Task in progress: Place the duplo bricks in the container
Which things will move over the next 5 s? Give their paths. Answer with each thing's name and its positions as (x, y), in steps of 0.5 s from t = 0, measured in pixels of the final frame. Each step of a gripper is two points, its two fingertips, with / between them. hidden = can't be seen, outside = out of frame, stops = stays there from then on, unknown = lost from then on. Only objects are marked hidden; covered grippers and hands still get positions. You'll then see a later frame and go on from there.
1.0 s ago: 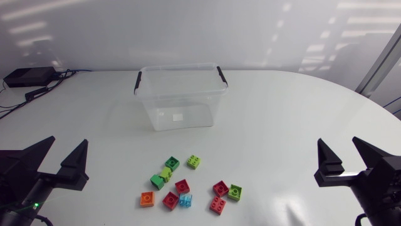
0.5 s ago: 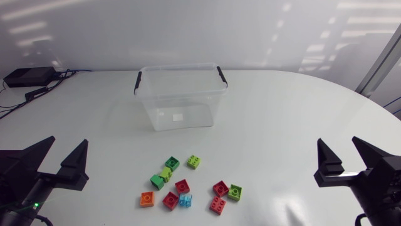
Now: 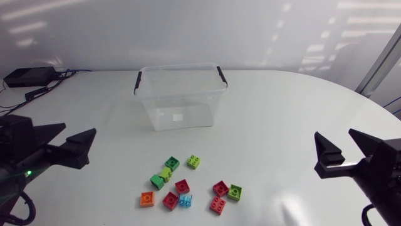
orange duplo brick: (147, 199) (147, 199) (148, 201) (148, 203) (147, 203) (143, 134) (153, 71) (173, 103) (178, 110) stops
lime green duplo brick: (235, 193) (235, 193) (235, 193) (235, 193) (235, 193) (234, 193) (236, 176) (225, 118) (214, 106) (203, 106) (196, 106)
green duplo brick: (157, 182) (157, 182) (157, 182) (157, 182) (157, 182) (157, 182) (157, 182) (157, 182) (157, 182) (157, 182) (155, 174)
robot's left gripper: (69, 129)/(101, 136) (122, 160)/(136, 182) (138, 188)/(139, 217) (148, 202)/(146, 222) (148, 204)/(146, 216) (146, 138)/(147, 149) (153, 76)/(158, 83) (147, 73)/(162, 88) (143, 129)/(155, 155) (155, 165)/(161, 191) (157, 178)/(160, 193)
robot's right gripper: (313, 134)/(349, 132) (284, 145)/(312, 140) (272, 168)/(292, 161) (253, 189)/(267, 167) (237, 208)/(247, 182) (233, 205)/(238, 190) (236, 186)/(240, 177) (225, 125)/(231, 118) (209, 85)/(216, 80) (207, 92)/(226, 80) (220, 172)/(238, 149)

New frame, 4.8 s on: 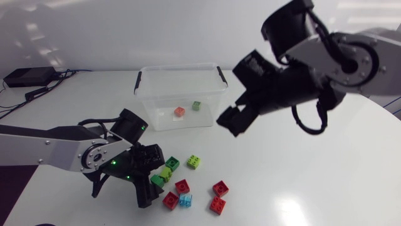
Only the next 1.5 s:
green duplo brick: (157, 182) (151, 161) (143, 64) (166, 104)
red duplo brick: (221, 189) hidden (220, 188) (224, 180)
robot's left gripper: (156, 172)/(161, 198) (152, 162)/(155, 173) (144, 67)/(151, 76) (143, 61)/(162, 76)
robot's right gripper: (217, 126)/(237, 107) (217, 192)/(233, 169) (215, 201)/(230, 178) (223, 190)/(229, 181)

